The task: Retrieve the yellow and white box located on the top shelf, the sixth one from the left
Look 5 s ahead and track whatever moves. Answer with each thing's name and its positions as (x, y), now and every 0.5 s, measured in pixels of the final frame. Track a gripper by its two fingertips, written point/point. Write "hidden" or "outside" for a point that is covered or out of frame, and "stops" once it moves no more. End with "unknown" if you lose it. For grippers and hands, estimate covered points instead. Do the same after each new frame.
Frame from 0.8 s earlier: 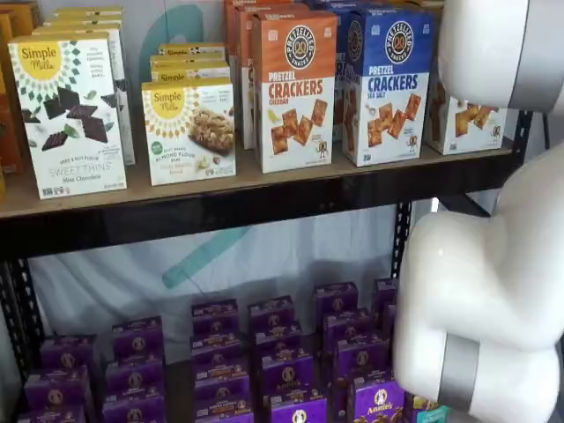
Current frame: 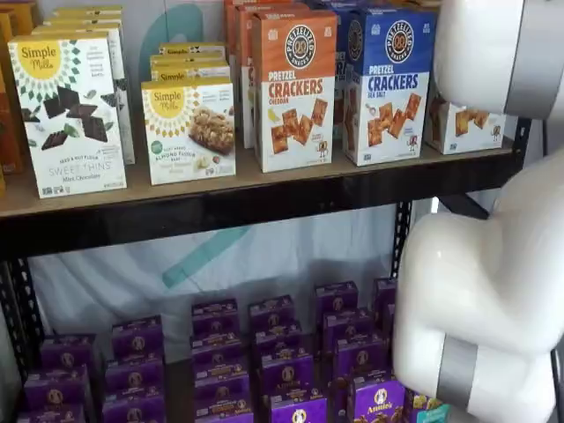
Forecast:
robot gripper: (459, 69)/(536, 64) (449, 75)/(526, 71) (443, 83)/(521, 78) (447, 78)/(524, 74) (451, 69)/(526, 64) (453, 62)/(525, 58) (455, 56)/(524, 52) (454, 54)/(523, 49) stops

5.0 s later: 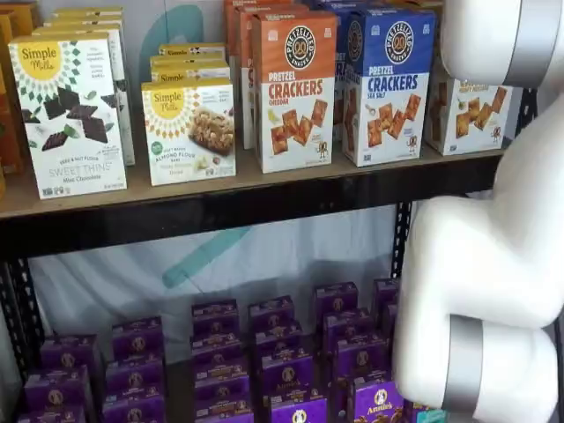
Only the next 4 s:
yellow and white pretzel crackers box: (473, 80) (474, 81) (475, 82) (476, 83) (476, 83) (481, 84) (486, 85) (495, 100) (502, 114)
robot gripper: (453, 53)/(519, 48) (454, 54)/(518, 49) (455, 55)/(518, 50) (456, 56)/(518, 51) (456, 56)/(518, 51) (460, 57)/(524, 53) (465, 59)/(530, 54) (473, 74)/(541, 69) (479, 89)/(551, 83)

